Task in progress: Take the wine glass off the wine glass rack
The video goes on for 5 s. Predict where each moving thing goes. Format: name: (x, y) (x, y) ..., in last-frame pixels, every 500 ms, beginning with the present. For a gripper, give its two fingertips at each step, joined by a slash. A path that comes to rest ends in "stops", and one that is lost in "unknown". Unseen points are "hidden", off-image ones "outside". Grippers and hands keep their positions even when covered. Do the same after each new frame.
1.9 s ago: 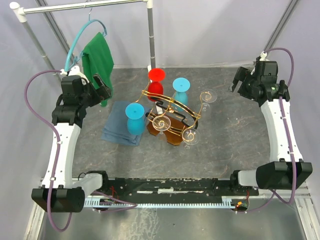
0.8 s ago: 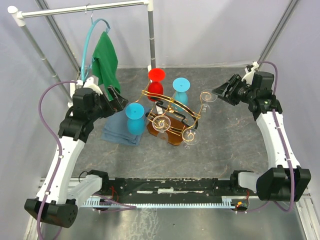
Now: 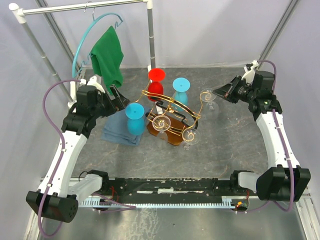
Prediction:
clear wine glass: (210, 104) (209, 102) (209, 100) (205, 101) (208, 113) (223, 121) (244, 120) (263, 82) (262, 72) (261, 73) (258, 78)
robot's left gripper: (114, 107)/(129, 101) (115, 108)/(129, 102) (115, 108)/(129, 102) (116, 110)/(130, 103) (115, 110)/(129, 103) (112, 115)/(126, 108) (113, 118)/(127, 112) (113, 122)/(127, 115) (118, 123)/(131, 116) (124, 128)/(136, 120) (123, 128)/(135, 120)
robot's right gripper: (214, 92)/(214, 92) (212, 89)/(212, 89) (211, 87)/(211, 87) (208, 85)/(208, 85) (209, 101)/(209, 101) (218, 110)/(218, 110) (239, 106)/(239, 106) (243, 73)/(243, 73) (245, 70)/(245, 70) (249, 83)/(249, 83) (245, 84)/(245, 84)

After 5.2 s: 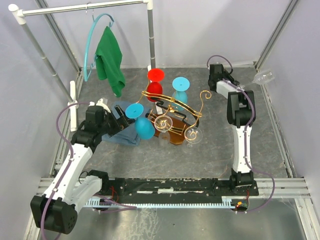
clear wine glass: (258, 79) (259, 67) (228, 63) (186, 81) (165, 98) (160, 101) (159, 100) (159, 102) (135, 101) (88, 98) hidden
robot's left gripper: (122, 128)/(134, 120) (109, 120)/(123, 112) (105, 103)/(117, 96) (133, 91)/(138, 80) (159, 92)/(160, 79) (159, 94)/(160, 79) (160, 96)/(159, 81) (162, 100)/(161, 86) (144, 87)/(149, 77) (76, 92)/(92, 83) (67, 103)/(84, 95)
robot's right gripper: (240, 82)/(240, 82) (239, 60)/(239, 60) (222, 56)/(222, 56) (196, 81)/(196, 81) (178, 102)/(178, 102) (173, 107)/(173, 107) (170, 113)/(170, 113) (169, 117)/(168, 112) (184, 127)/(186, 99) (176, 121)/(179, 96) (175, 121)/(178, 98)

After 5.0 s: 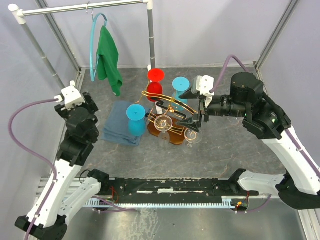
robot's left gripper: (68, 105)/(85, 97) (66, 115)/(78, 106) (69, 113)/(79, 103) (69, 113)/(77, 103) (68, 116)/(77, 106) (68, 117)/(78, 105) (69, 117)/(80, 104) (67, 119)/(80, 105) (84, 117)/(97, 106) (88, 114)/(102, 105) (90, 116)/(104, 106)
robot's right gripper: (175, 121)/(178, 98) (179, 122)/(182, 98) (176, 121)/(179, 98) (174, 121)/(178, 98) (174, 121)/(177, 99) (174, 121)/(178, 98) (173, 120)/(177, 98) (162, 105)/(169, 93) (170, 94)/(178, 92) (189, 81)/(195, 82) (186, 80)/(190, 81)

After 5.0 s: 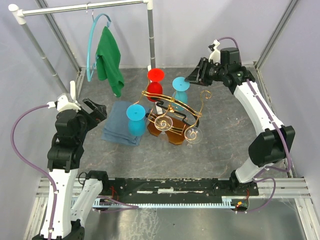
light blue wine glass: (181, 94) (182, 91) (181, 88) (180, 85) (177, 86) (178, 91) (192, 92) (219, 78) (255, 67) (260, 64) (259, 68)
robot's left gripper: (90, 116)/(104, 106) (90, 116)/(105, 106) (91, 116)/(105, 106) (92, 117)/(106, 107) (92, 117)/(106, 108) (94, 118)/(108, 108) (95, 118)/(109, 109) (95, 118)/(109, 109) (95, 117)/(109, 108) (97, 119)/(111, 110) (99, 121)/(112, 112)
robot's right gripper: (186, 80)/(190, 81) (185, 80)/(185, 80) (185, 77)/(185, 77) (186, 76)/(186, 76) (184, 69)/(184, 69) (182, 80)/(182, 80) (197, 84)/(197, 84) (217, 62)/(217, 62) (237, 64)/(237, 64) (242, 67)/(242, 67) (243, 76)/(243, 76)

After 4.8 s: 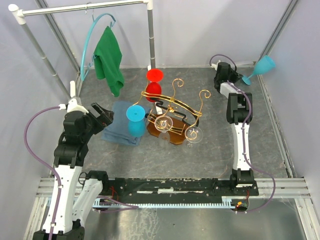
light blue wine glass: (261, 68) (255, 67) (250, 67) (245, 70) stops
robot's left gripper: (98, 121)/(112, 112) (100, 123)/(113, 114) (100, 123)/(114, 114) (100, 123)/(114, 114) (100, 123)/(114, 114) (100, 124)/(113, 115) (99, 124)/(113, 115) (105, 121)/(118, 112) (114, 113)/(125, 105) (113, 113)/(124, 106) (112, 115)/(123, 107)
robot's right gripper: (243, 75)/(243, 75) (240, 77)/(240, 77) (237, 77)/(237, 77) (232, 78)/(234, 75) (223, 80)/(226, 76) (221, 67)/(230, 62) (221, 80)/(227, 81) (215, 96)/(220, 97) (206, 96)/(209, 97) (163, 109)/(166, 108) (147, 108)/(151, 108)

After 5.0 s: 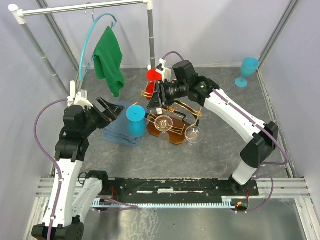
bright blue wine glass: (136, 121) (136, 120) (136, 116) (136, 113) (130, 111) (124, 110) (127, 105) (140, 100) (154, 86) (192, 50) (217, 50)
robot's left gripper: (112, 115)/(123, 107) (111, 115)/(122, 107) (111, 116)/(122, 108) (111, 116)/(122, 108) (110, 116)/(121, 107) (98, 116)/(110, 105) (96, 117)/(109, 107) (96, 118)/(108, 107) (97, 119)/(109, 108) (97, 119)/(109, 108) (99, 121)/(112, 111)
robot's right gripper: (147, 109)/(150, 108) (141, 111)/(144, 110) (140, 110)/(140, 110) (136, 105)/(136, 105) (130, 102)/(130, 102) (127, 101)/(127, 101) (130, 95)/(130, 95) (148, 91)/(148, 91) (163, 79)/(163, 79) (195, 47)/(195, 47) (204, 61)/(204, 61)

